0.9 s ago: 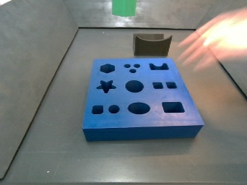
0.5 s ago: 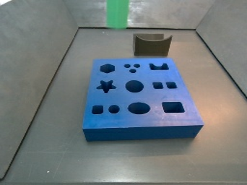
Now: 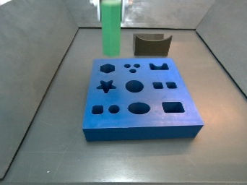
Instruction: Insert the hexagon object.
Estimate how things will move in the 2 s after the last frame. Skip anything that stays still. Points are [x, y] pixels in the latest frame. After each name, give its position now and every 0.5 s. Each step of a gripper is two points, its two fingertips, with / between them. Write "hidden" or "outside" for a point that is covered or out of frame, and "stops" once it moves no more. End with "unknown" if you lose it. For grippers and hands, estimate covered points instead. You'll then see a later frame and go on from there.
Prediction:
green hexagonal peg: [111, 28] [110, 46] [108, 49] [107, 56] [107, 63]
robot gripper: [99, 21]/[123, 21] [100, 40]/[120, 41] [98, 44]/[118, 45] [97, 51]/[116, 53] [97, 59]/[116, 60]

